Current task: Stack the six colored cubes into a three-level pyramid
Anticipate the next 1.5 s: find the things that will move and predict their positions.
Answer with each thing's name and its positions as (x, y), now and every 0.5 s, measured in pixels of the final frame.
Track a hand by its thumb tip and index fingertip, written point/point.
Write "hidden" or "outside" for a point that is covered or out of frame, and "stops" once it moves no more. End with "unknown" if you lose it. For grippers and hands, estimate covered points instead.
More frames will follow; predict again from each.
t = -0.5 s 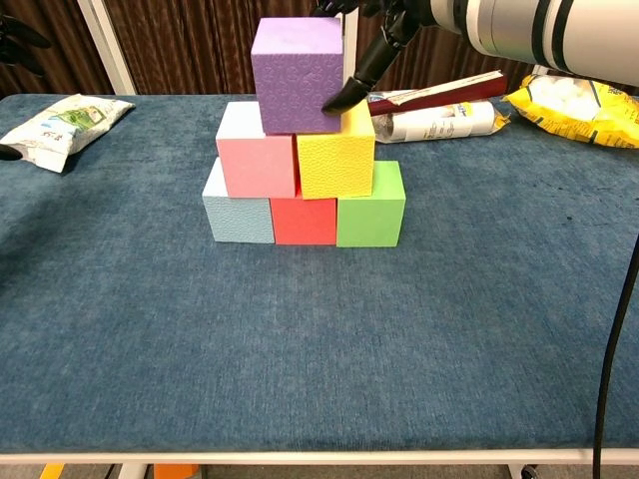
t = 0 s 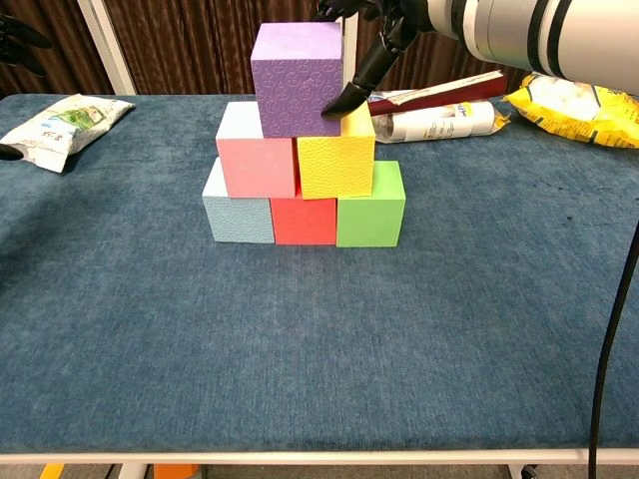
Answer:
left robot hand: (22, 156)/(52, 46) (19, 153)/(49, 42) (5, 143)/(31, 29) outside
right robot hand: (323, 115)/(306, 46) (335, 109)/(317, 34) (377, 66)/(376, 0) outside

